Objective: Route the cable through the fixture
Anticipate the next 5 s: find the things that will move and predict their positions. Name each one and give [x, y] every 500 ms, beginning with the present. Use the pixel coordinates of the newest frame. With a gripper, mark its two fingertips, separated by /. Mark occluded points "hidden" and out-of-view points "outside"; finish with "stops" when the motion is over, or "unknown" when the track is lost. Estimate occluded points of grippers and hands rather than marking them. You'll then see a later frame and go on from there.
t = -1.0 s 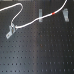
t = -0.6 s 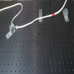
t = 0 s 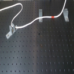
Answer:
white cable with colored markers: [34, 21] [34, 20] [34, 20] [35, 19] [35, 19] [37, 18] [38, 17] stops
robot gripper: outside outside outside outside [63, 10]/[62, 8] [59, 6]/[59, 4] [57, 4]/[57, 3] outside outside outside outside

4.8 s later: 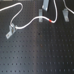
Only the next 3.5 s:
robot gripper: outside outside [57, 1]/[58, 0] [57, 1]/[58, 0] [57, 2]/[58, 1] [56, 5]/[57, 3] [56, 7]/[56, 5] [55, 8]/[56, 7]

